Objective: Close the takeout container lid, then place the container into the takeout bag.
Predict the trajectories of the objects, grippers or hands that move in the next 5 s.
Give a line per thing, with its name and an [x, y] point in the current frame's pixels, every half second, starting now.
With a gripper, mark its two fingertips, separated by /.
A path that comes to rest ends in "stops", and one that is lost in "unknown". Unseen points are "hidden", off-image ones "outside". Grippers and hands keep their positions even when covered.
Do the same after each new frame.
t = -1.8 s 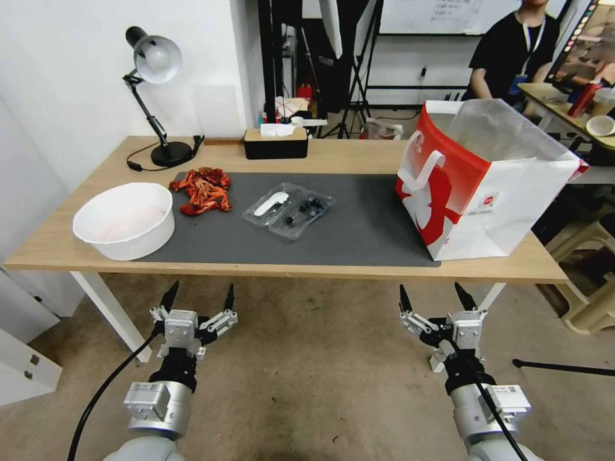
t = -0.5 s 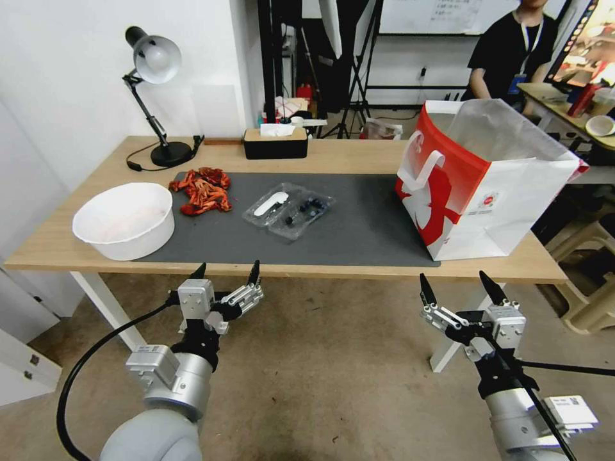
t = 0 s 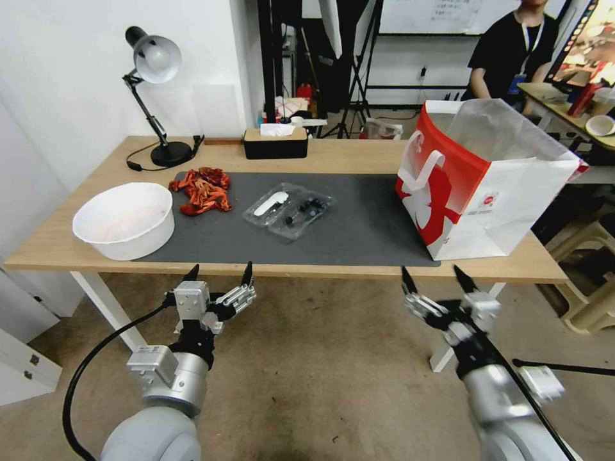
clear plastic takeout container: [288, 210] [288, 210] [288, 210] [288, 210] [288, 210] [289, 211] [291, 212] [294, 214] [302, 219] stops
robot's left gripper: [200, 266]/[250, 263] [194, 272]/[244, 269] [189, 278]/[238, 274] stops
robot's right gripper: [450, 265]/[401, 267] [368, 224]/[328, 227] [345, 218]/[306, 216] [334, 219]/[296, 218] [329, 227]/[291, 225] [334, 232]/[297, 230] [345, 233]/[308, 230] [355, 231]/[318, 229] [373, 230]/[335, 227] [376, 221]/[338, 220] [365, 200]/[328, 207]

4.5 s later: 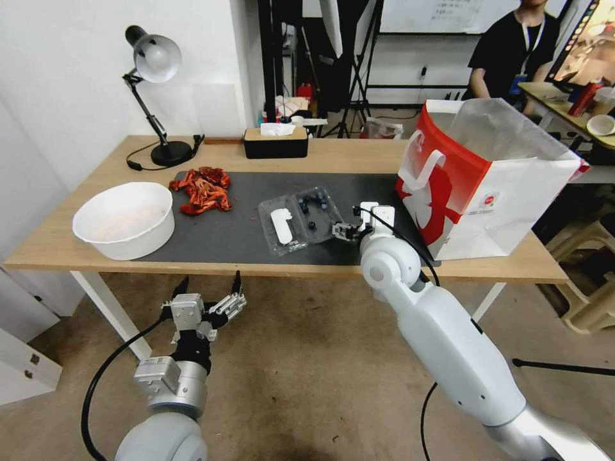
robot's left gripper: [189, 277]/[238, 272] [188, 278]/[237, 272] [197, 283]/[244, 276] [219, 287]/[264, 279] [281, 259]/[308, 235] [313, 258]/[341, 235] [306, 254]/[335, 232] [304, 256]/[333, 234] [305, 254]/[333, 230] [299, 253]/[324, 226] [297, 243]/[317, 213]
robot's right gripper: [376, 221]/[338, 220] [365, 200]/[328, 207] [414, 222]/[373, 235] [445, 292]/[399, 301] [431, 302]/[387, 312] [423, 308]/[379, 318] [425, 311]/[381, 321] [424, 313]/[380, 323] [423, 316]/[379, 326] [419, 320]/[375, 331] [416, 326]/[372, 337]

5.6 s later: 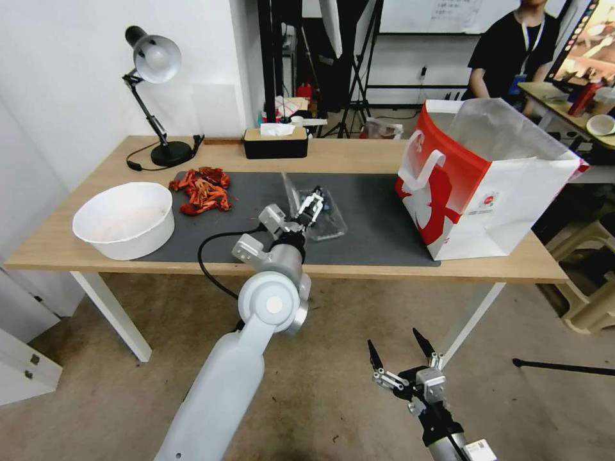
robot's left gripper: [299, 215]/[320, 187] [318, 203]/[342, 176] [332, 207]/[356, 186] [339, 214]/[349, 208] [348, 213]/[348, 213] [338, 213]/[338, 213] [331, 215]/[331, 215] [327, 217]/[327, 217] [325, 217]/[325, 217] [325, 216]/[325, 216] [320, 212]/[320, 212]
robot's right gripper: [413, 330]/[369, 342] [413, 328]/[370, 340] [424, 307]/[381, 314] [449, 234]/[424, 225] [435, 212]/[418, 193] [403, 199]/[386, 178] [368, 202]/[343, 184] [354, 211]/[327, 197] [345, 215]/[319, 200] [339, 216]/[319, 204] [332, 214]/[327, 211]

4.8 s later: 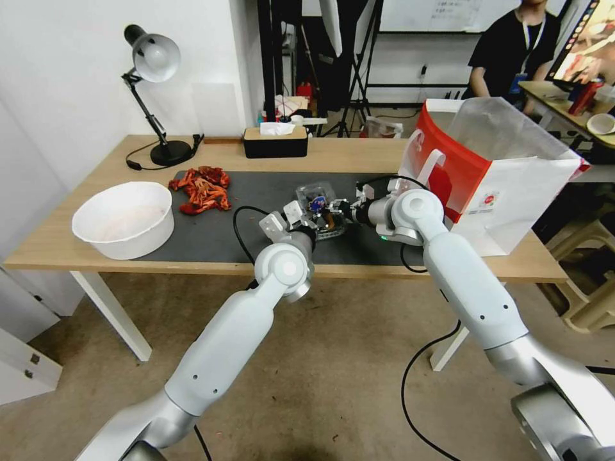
clear plastic takeout container: [321, 210] [320, 210] [319, 209] [317, 201] [327, 158] [404, 81] [503, 68] hidden hidden hidden hidden
robot's left gripper: [323, 214]/[323, 213] [309, 207]/[309, 207] [248, 208]/[258, 204] [190, 241]/[226, 238] [185, 277]/[227, 272] [193, 279]/[235, 275] [199, 275]/[240, 272] [202, 274]/[244, 271] [207, 271]/[248, 269] [207, 271]/[248, 270] [203, 275]/[244, 273]
robot's right gripper: [334, 216]/[323, 208] [330, 212]/[330, 212] [327, 207]/[326, 207] [324, 199]/[324, 199] [324, 165]/[324, 165] [422, 61]/[422, 61] [526, 73]/[526, 73] [536, 104]/[515, 95] [527, 123]/[479, 118] [514, 191]/[459, 197] [493, 270]/[443, 272]

